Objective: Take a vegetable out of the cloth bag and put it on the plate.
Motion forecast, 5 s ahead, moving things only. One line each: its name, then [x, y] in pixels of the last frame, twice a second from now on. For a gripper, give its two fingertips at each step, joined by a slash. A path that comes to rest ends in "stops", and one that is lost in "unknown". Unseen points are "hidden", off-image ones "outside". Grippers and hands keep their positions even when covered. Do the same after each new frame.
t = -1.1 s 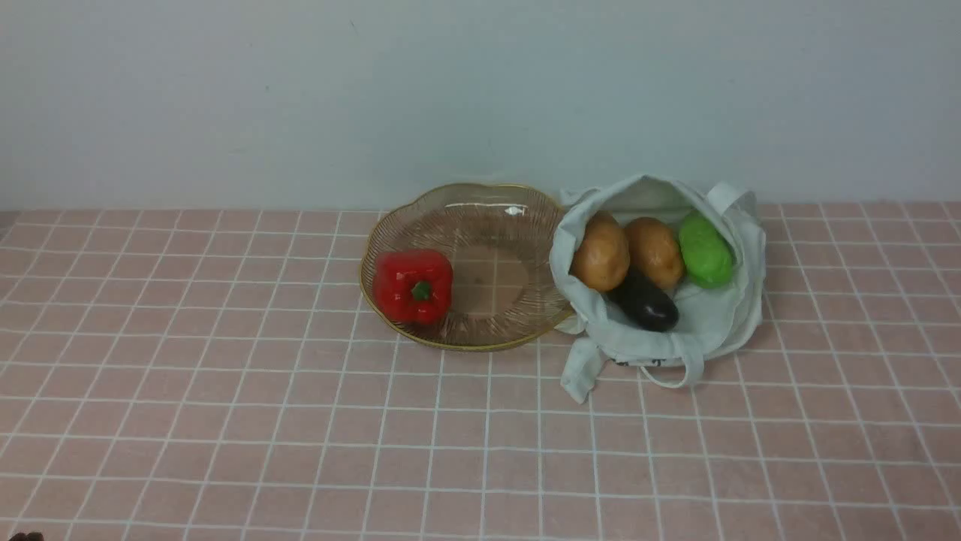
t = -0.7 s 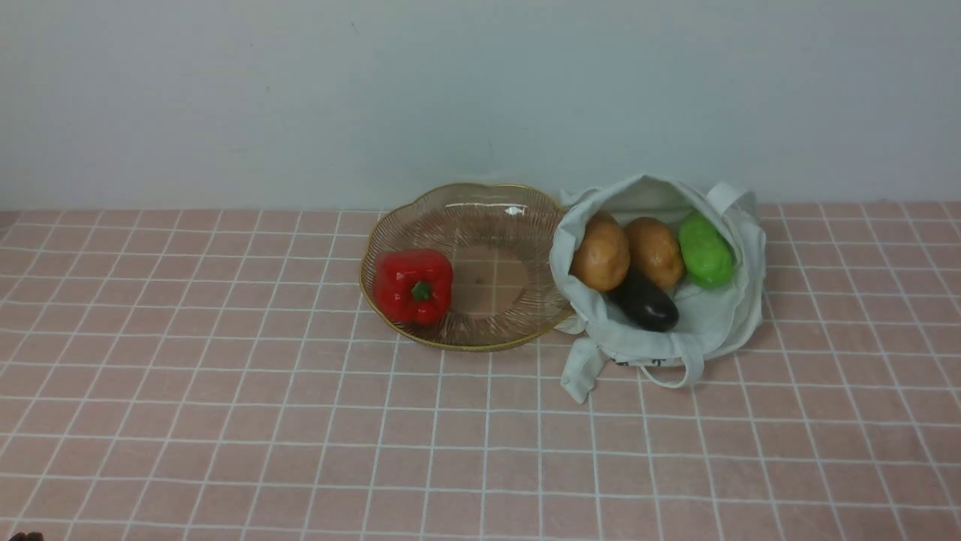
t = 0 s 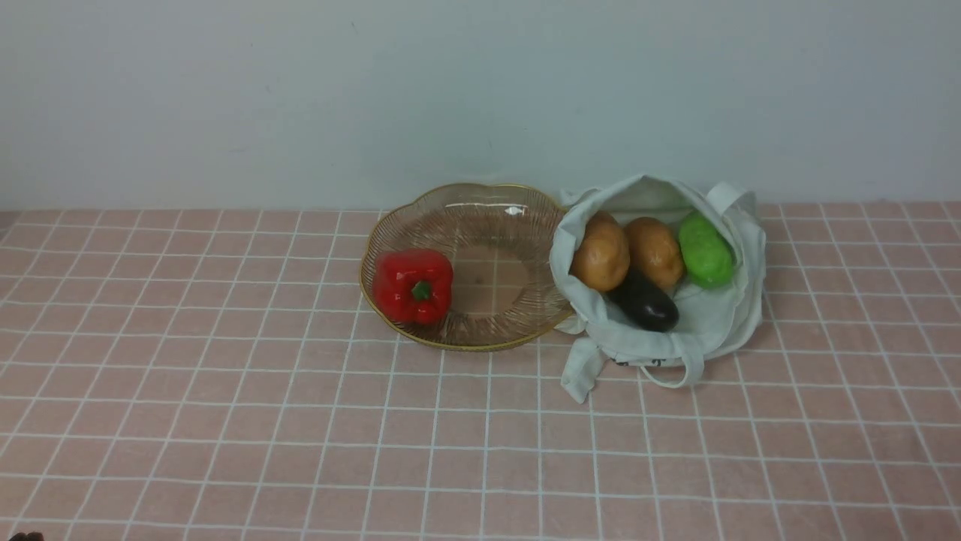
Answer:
brown potato: [601, 252] [601, 252] [601, 252] [601, 252] [601, 252] [604, 256] [583, 266] [539, 278] [495, 290] [478, 301] [478, 302]
robot's right gripper: outside outside outside [743, 327]/[750, 328] [624, 249]/[650, 252] [585, 259]/[633, 264] [634, 237]/[679, 246] [480, 224]/[528, 219] [465, 255]/[523, 239] [607, 47]/[656, 37] outside

